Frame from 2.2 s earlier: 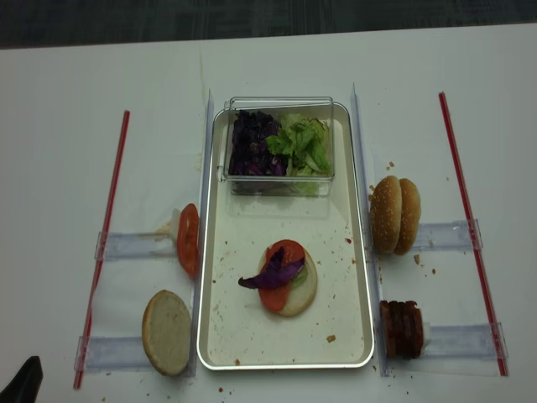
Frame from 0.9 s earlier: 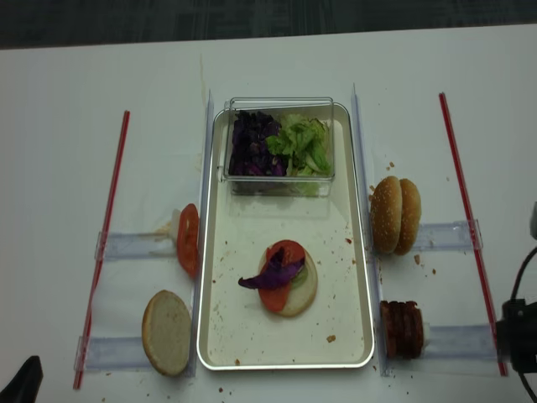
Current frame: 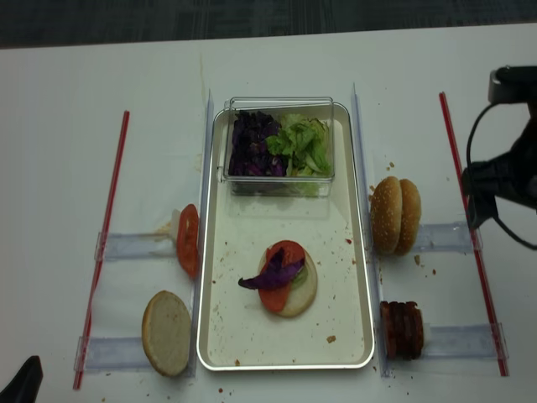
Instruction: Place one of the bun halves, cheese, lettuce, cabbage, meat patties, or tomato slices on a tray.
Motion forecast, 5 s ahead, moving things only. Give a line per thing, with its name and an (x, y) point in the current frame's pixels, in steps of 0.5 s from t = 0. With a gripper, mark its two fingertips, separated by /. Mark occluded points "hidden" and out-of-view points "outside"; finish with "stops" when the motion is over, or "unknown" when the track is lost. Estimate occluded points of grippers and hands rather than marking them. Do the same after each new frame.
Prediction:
sesame bun top: (386, 215) (386, 215) (386, 215) (386, 215) (386, 215) (386, 215) (385, 215) (385, 210) (355, 203) (308, 196) (262, 188)
right gripper: (472, 228)/(535, 225) (457, 206)/(523, 204) (427, 196)/(493, 191) (373, 213)/(436, 199) (361, 218)/(412, 206) (370, 223)/(404, 214) (372, 224)/(398, 217) (376, 219)/(396, 214) (348, 210)/(367, 207) (303, 199)/(319, 200) (257, 189)/(270, 194)

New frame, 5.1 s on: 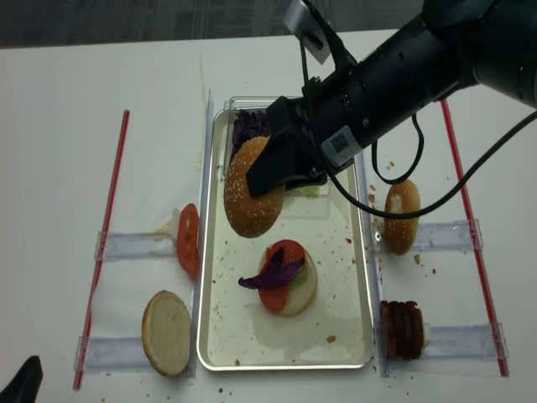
sesame bun top: (254, 187) (264, 212) (274, 236) (282, 258) (284, 266) (289, 269) stops
right gripper: (250, 187)/(263, 193) (261, 210)/(273, 215) (272, 232)/(283, 237) (280, 252)/(291, 257) (280, 260)/(294, 266) (275, 254)/(304, 270) (283, 245)/(312, 264) (290, 235)/(319, 257) (293, 216)/(323, 238) (294, 190)/(323, 211) (296, 172)/(326, 191)

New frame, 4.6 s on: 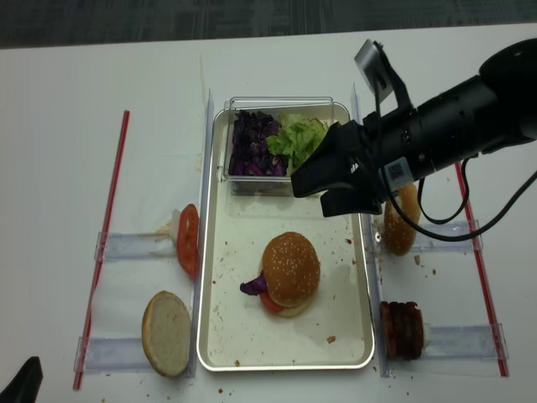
right gripper: (294, 187)/(323, 207) (296, 170)/(326, 189) (312, 182)/(348, 192) (348, 187)/(378, 195) (382, 190)/(407, 196) (412, 185)/(433, 188) (442, 179)/(459, 181) (470, 197)/(487, 200) (482, 222)/(503, 228) outside outside

